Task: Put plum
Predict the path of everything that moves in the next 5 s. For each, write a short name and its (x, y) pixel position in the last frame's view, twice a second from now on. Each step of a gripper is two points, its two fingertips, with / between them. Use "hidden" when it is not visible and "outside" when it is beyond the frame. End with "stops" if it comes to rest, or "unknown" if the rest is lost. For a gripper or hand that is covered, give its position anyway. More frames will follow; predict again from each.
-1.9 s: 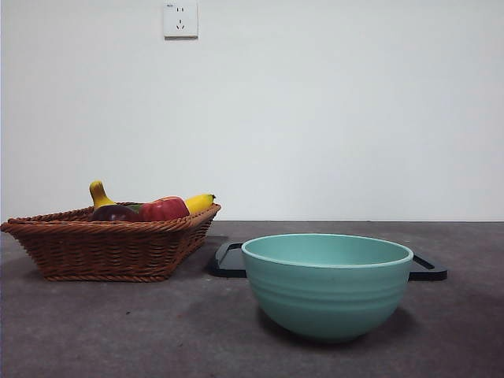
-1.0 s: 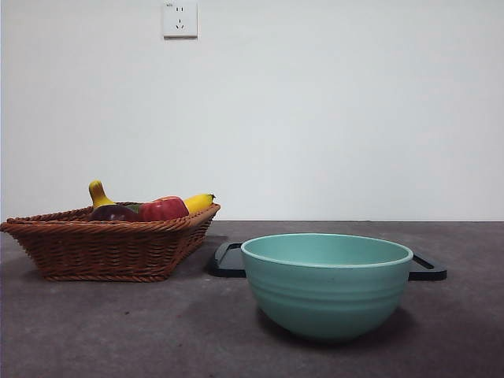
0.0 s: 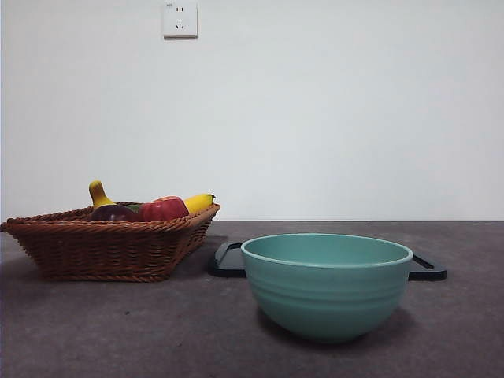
dark purple plum: (114, 227) (114, 227) (114, 227) (114, 227) (114, 227) (112, 226) (121, 179) (241, 146) (305, 215) (306, 267) (316, 274)
teal bowl: (327, 287) (327, 287) (327, 287) (327, 287) (327, 287) (327, 287) (327, 287) (327, 287) (321, 285) (317, 285) (326, 289)
left gripper: outside outside outside (65, 128)/(124, 108) (83, 204)/(140, 193) (88, 240)/(139, 234) (97, 190)/(145, 185) (220, 168)/(272, 148) (283, 241)/(343, 227) (295, 282)/(368, 274) (318, 208)/(390, 192)

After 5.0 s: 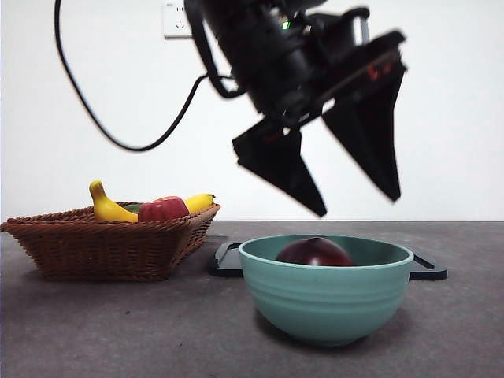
dark purple plum: (316, 274) (328, 275) (326, 275) (326, 275) (326, 275) (326, 274) (310, 188) (311, 214) (311, 228) stops
teal bowl: (326, 289) (326, 289) (326, 289) (326, 289) (326, 289) (327, 288) (309, 196) (310, 222) (310, 237) stops
left gripper: (324, 215)/(396, 200) (181, 34)/(237, 0) (72, 66)/(105, 1) (54, 91)/(88, 5) (51, 95)/(84, 6) stops
right gripper: outside outside outside (473, 48)/(502, 75) (385, 199)/(430, 214) (367, 261)/(382, 266) (348, 183)/(355, 187) (344, 211)/(350, 214) (338, 214)/(366, 219) (390, 33)/(427, 48) outside

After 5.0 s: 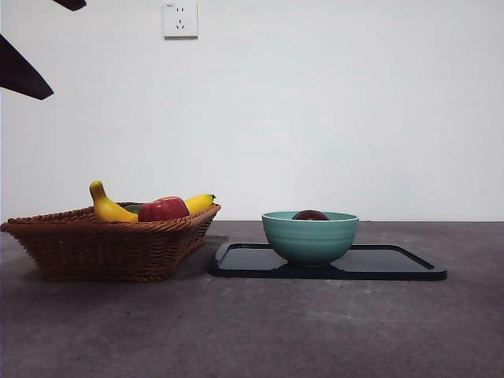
dark purple plum: (310, 229) (310, 229) (310, 229) (310, 229) (310, 229) (310, 229) (309, 229) (310, 226) (315, 202) (284, 124) hidden
left gripper: (51, 95)/(84, 6) (54, 93)/(88, 5) (92, 70)/(130, 2) (164, 61)/(210, 7) (257, 126)/(306, 93) (282, 200)/(333, 186) (289, 225)/(337, 218) (294, 227)/(339, 222) (298, 203)/(339, 199) (266, 126)/(304, 120) outside

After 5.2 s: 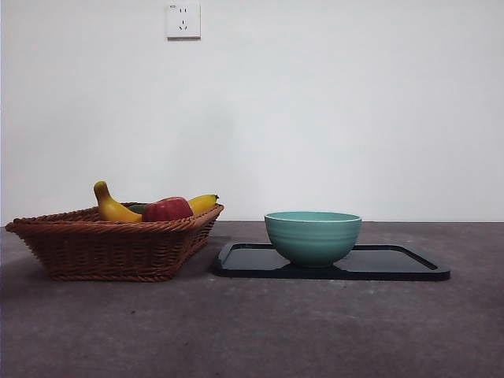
dark purple plum: hidden (104, 40) (98, 179) (109, 228) (112, 228) stops
left gripper: outside (79, 39)/(127, 30) (76, 177)/(121, 173) (91, 235)/(134, 230) (86, 186)/(139, 177) (68, 121)/(116, 86) (40, 75)/(71, 0) stops
right gripper: outside outside outside outside outside outside outside outside (380, 82)/(419, 100) (339, 185)/(373, 193) (336, 223)/(356, 227)

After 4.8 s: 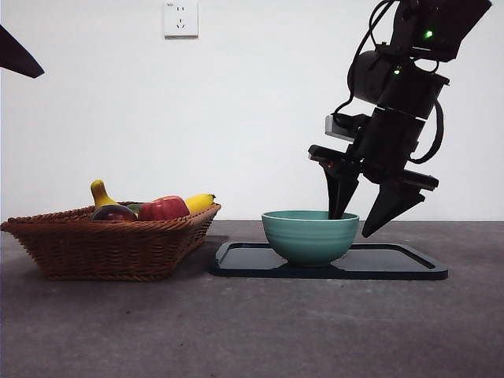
teal bowl: (310, 238) (308, 223) (325, 134) (326, 153) (319, 258) (321, 280) stops
left gripper: (43, 74)/(73, 0) (39, 76)/(69, 0) (39, 76)/(69, 0) (39, 76)/(69, 0) (36, 78)/(66, 0) (35, 78)/(65, 0) (35, 78)/(65, 0) (35, 78)/(65, 0) (41, 64)/(65, 12) (48, 47)/(58, 31) (50, 43)/(57, 35)
right gripper: (332, 231)/(364, 236) (341, 211)/(346, 214) (364, 122)/(371, 126) (366, 135)/(374, 140) (358, 234)/(367, 239) (345, 244)/(382, 250) (377, 94)/(422, 124) (433, 11)/(463, 57) (444, 1)/(468, 41) (448, 13)/(459, 28) (444, 13)/(452, 23)

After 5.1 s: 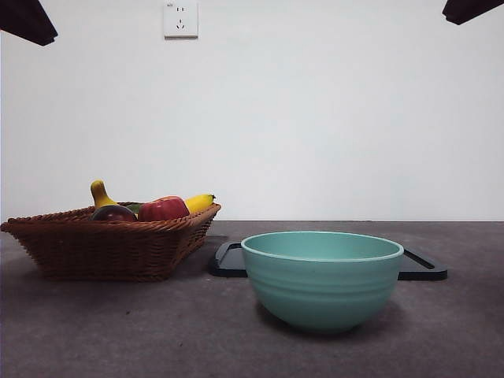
left gripper: (50, 43)/(57, 35) (53, 23)/(60, 15) outside outside outside outside outside outside outside outside outside

